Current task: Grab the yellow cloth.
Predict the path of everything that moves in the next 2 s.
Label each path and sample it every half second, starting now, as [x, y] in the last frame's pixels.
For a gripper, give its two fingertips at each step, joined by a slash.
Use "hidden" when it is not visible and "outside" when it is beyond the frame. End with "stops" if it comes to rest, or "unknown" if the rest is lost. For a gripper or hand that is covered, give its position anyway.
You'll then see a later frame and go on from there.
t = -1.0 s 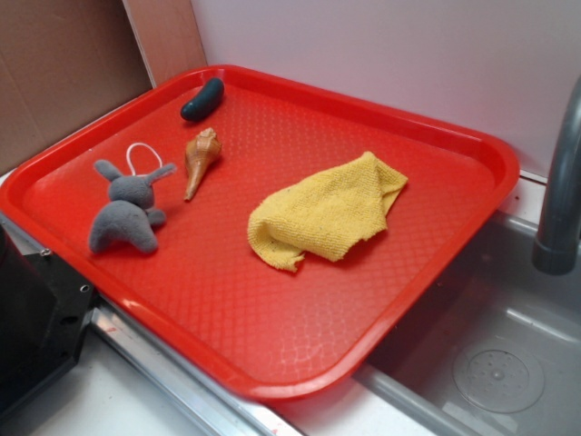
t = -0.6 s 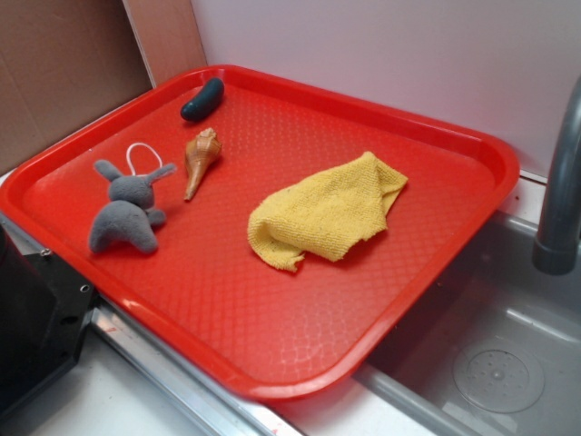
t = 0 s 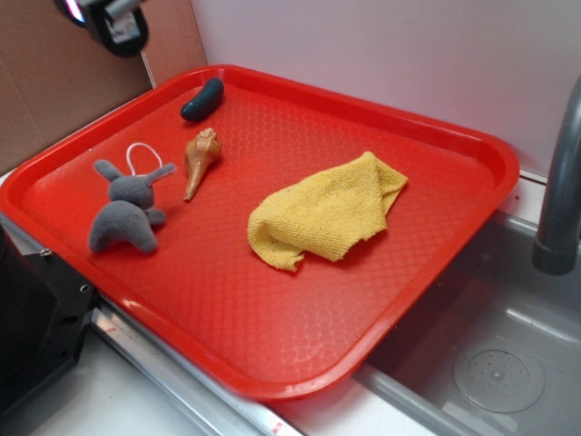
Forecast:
robot's right gripper: [107, 28]/[138, 49] [254, 102]/[279, 139] [310, 176]/[342, 216] [331, 194]/[355, 226] [340, 213]/[350, 227]

